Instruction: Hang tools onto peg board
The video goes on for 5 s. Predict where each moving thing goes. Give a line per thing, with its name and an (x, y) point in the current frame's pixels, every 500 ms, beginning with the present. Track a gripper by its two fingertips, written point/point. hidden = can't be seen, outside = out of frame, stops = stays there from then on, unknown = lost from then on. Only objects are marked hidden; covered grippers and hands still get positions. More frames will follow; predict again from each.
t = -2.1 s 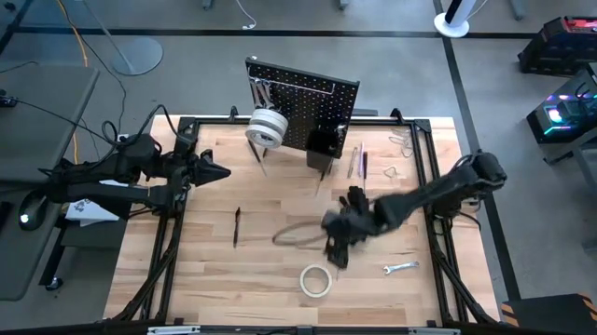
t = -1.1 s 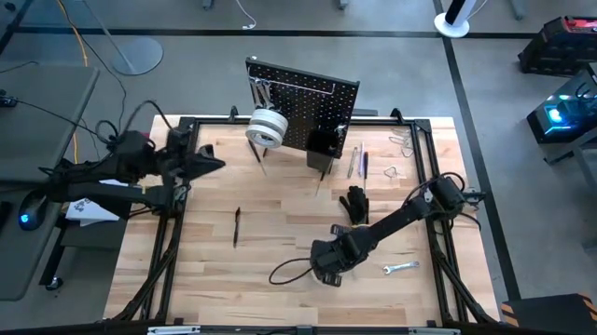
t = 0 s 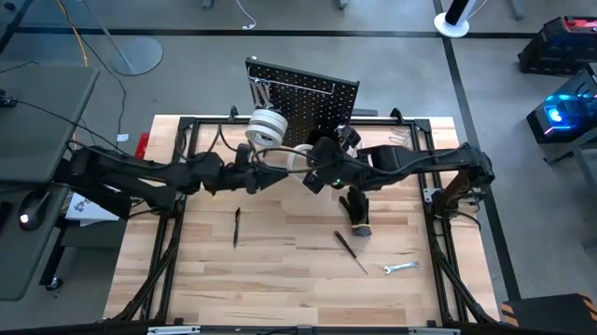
white tape roll: (300, 162) (295, 160) (281, 163) (258, 163) (258, 148) (258, 138) (257, 137) (257, 135) (250, 132) (246, 132) (240, 127)
black pegboard: (302, 110) (302, 110) (302, 110) (302, 110) (300, 109) (298, 108) (298, 108) (297, 109) (294, 111) (291, 113) (287, 115)
white tape roll: (264, 136) (264, 136) (264, 136) (264, 135) (262, 128) (261, 123) (261, 121) (260, 119) (257, 118) (255, 119) (251, 118)
robot's left gripper: (289, 170)/(289, 174) (294, 168)/(294, 169) (257, 169)/(258, 171) (249, 167)/(249, 170) (249, 151)/(249, 153) (249, 140)/(250, 142) (249, 140)/(250, 142) (246, 134)/(248, 139) (239, 127)/(242, 130) (235, 125)/(238, 128) (228, 120)/(231, 123)
robot's right gripper: (312, 151)/(313, 149) (308, 149)/(311, 146) (324, 147)/(333, 137) (325, 146)/(334, 137) (324, 148)/(333, 139) (323, 149)/(333, 141) stops

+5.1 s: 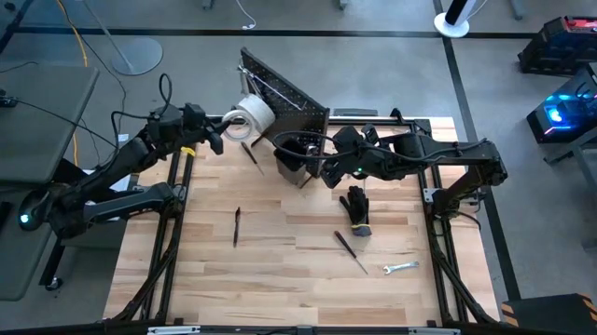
robot's right gripper: (324, 153)/(333, 145) (323, 156)/(332, 147) (322, 160)/(331, 150) (303, 153)/(303, 152) (310, 139)/(310, 139) (316, 140)/(316, 140) (319, 146)/(319, 146) (323, 146)/(323, 146) (320, 164)/(321, 163) stops

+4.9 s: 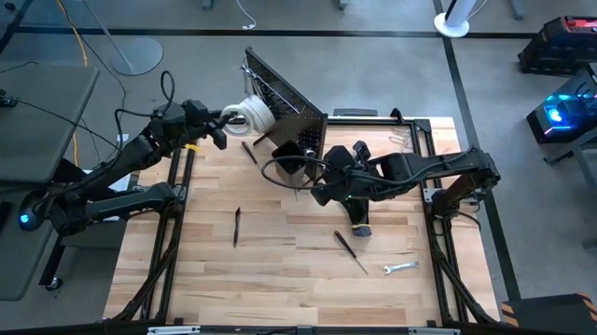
robot's left gripper: (227, 111)/(231, 115) (228, 112)/(236, 120) (223, 108)/(232, 116) (221, 104)/(231, 112) (231, 112)/(239, 119) (228, 114)/(237, 122) (222, 126)/(231, 134) stops
robot's right gripper: (319, 165)/(322, 162) (319, 168)/(322, 165) (320, 168)/(323, 165) (320, 168)/(323, 165) (320, 168)/(323, 165) (320, 168)/(323, 165) (320, 168)/(323, 165) (324, 157)/(335, 151) (316, 138)/(330, 130) (309, 134)/(322, 125) (317, 132)/(328, 122)

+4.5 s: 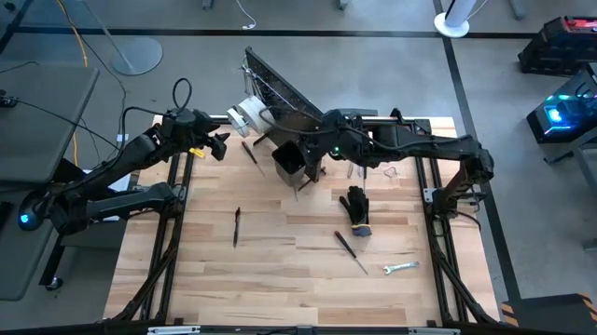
white tape roll: (238, 122) (237, 123) (237, 124) (237, 135) (238, 158) (243, 179) stops
black pegboard: (286, 117) (286, 117) (286, 116) (284, 119) (288, 119) (299, 116) (308, 117) (314, 124) (301, 155) (296, 180) (293, 184)
white tape roll: (250, 118) (249, 119) (248, 120) (247, 129) (247, 137) (252, 141) (257, 139) (261, 142) (250, 183) (243, 208) (247, 220)
robot's right gripper: (309, 134)/(322, 125) (317, 132)/(328, 122) (317, 128)/(322, 124) (318, 134)/(322, 130) (327, 139)/(329, 136) (333, 138)/(335, 134) (338, 142)/(339, 139) (345, 145)/(347, 142) (340, 164)/(341, 161) (341, 191)/(340, 188) (341, 185)/(341, 182)

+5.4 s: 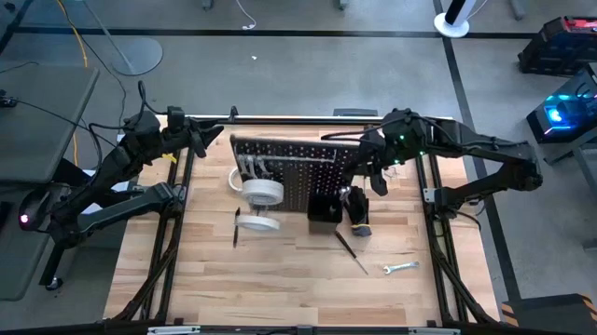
white tape roll: (243, 179) (243, 179) (243, 179) (243, 179) (243, 179) (243, 179) (243, 179) (243, 179) (243, 179) (241, 176) (222, 161)
robot's left gripper: (218, 121)/(224, 127) (218, 121)/(223, 126) (218, 121)/(223, 126) (218, 121)/(223, 126) (219, 148)/(225, 154) (218, 186)/(224, 190) (234, 180)/(239, 187) (235, 184)/(241, 192) (236, 183)/(240, 193) (231, 189)/(233, 190) (224, 172)/(225, 173)
robot's right gripper: (344, 172)/(344, 167) (346, 173)/(345, 168) (346, 174)/(346, 164) (360, 178)/(360, 167) (377, 186)/(377, 175) (373, 179)/(375, 168) (372, 176)/(376, 166) (368, 172)/(372, 162) (368, 171)/(372, 161) (365, 170)/(369, 160) (369, 156)/(373, 147)

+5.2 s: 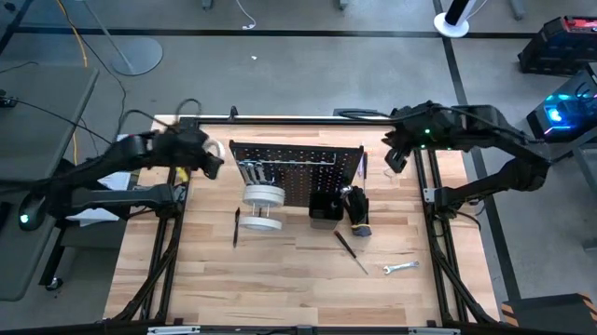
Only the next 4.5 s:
white tape roll: (211, 152) (191, 167) (181, 184) (215, 210) (248, 237) (256, 231) (254, 224) (245, 225) (242, 224) (249, 220)
white tape roll: (260, 223) (260, 223) (260, 223) (260, 223) (260, 223) (260, 214) (261, 206) (262, 202) stops
robot's left gripper: (221, 161)/(222, 161) (197, 122)/(197, 123) (178, 200)/(176, 200) (219, 283)/(218, 284) (258, 258)/(258, 260) (260, 240)/(260, 241) (267, 226)/(267, 227) (258, 242)/(259, 244) (257, 232)/(257, 233) (263, 230)/(264, 231)
robot's right gripper: (381, 141)/(384, 137) (387, 153)/(387, 153) (381, 169)/(381, 169) (382, 182)/(382, 182) stops

